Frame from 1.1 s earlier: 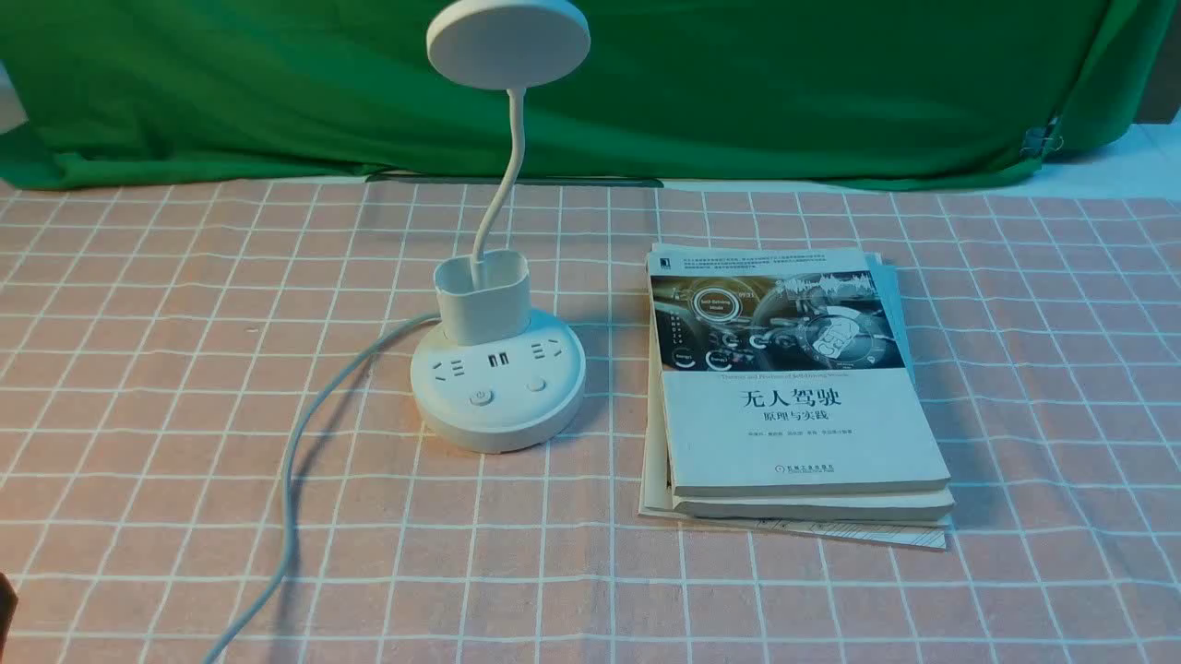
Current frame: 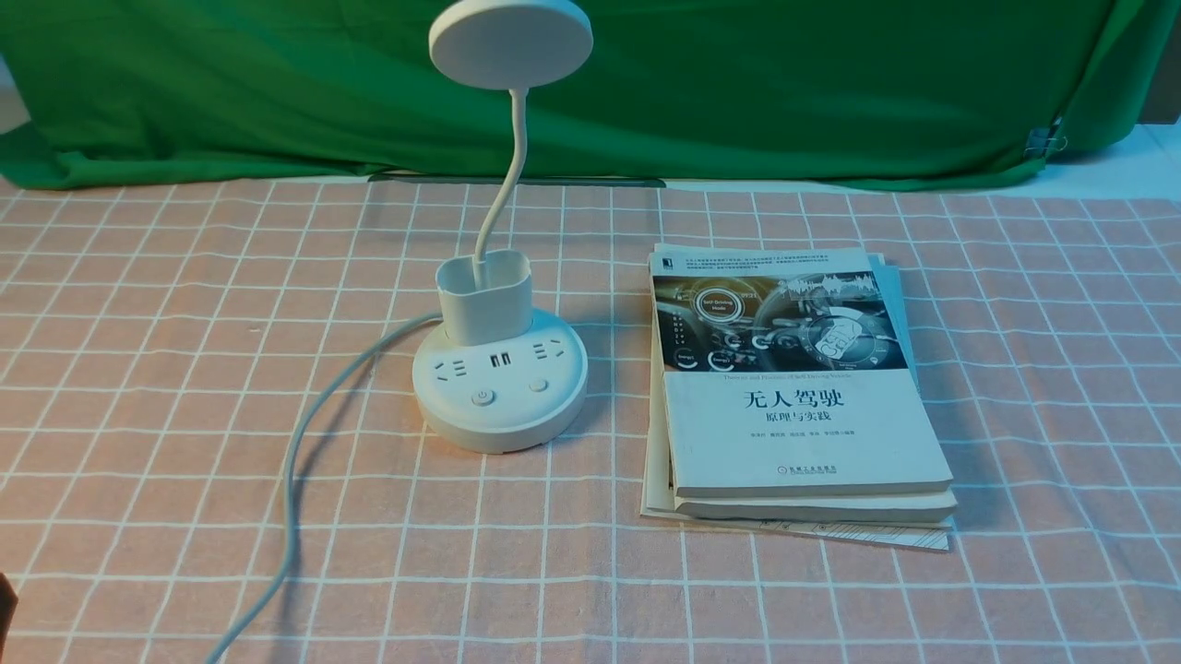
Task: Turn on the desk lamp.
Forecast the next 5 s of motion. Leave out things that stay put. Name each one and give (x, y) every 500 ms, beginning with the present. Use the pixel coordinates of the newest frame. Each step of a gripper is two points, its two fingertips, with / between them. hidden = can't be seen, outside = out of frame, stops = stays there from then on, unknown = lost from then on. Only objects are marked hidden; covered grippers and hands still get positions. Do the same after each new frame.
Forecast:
robot's left gripper: outside outside outside outside (68, 293)/(73, 294) (483, 342)/(486, 343) (543, 385)/(545, 386) (573, 366)/(576, 367) (564, 375)/(567, 376) (560, 381)/(563, 382) (562, 395)/(565, 396)

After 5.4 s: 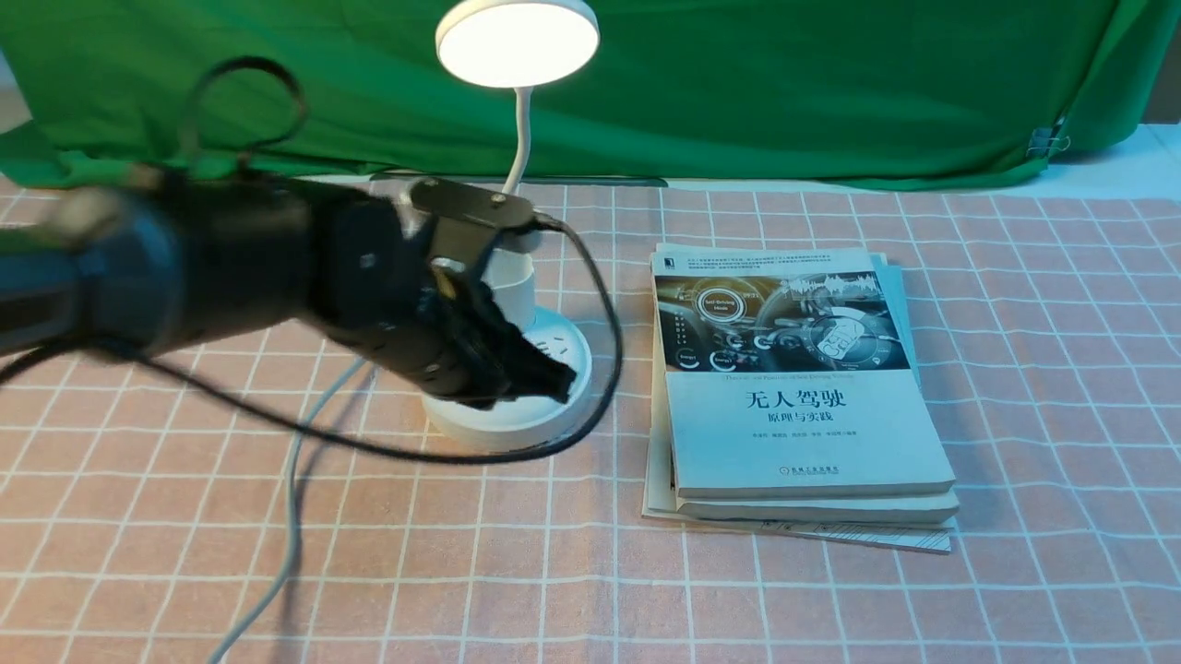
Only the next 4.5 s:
robot's left gripper: (525, 390)/(528, 391) (346, 343)/(349, 344) (188, 361)/(192, 363) (26, 329)/(30, 331) outside outside/(1, 583) (9, 583)/(13, 583) stops

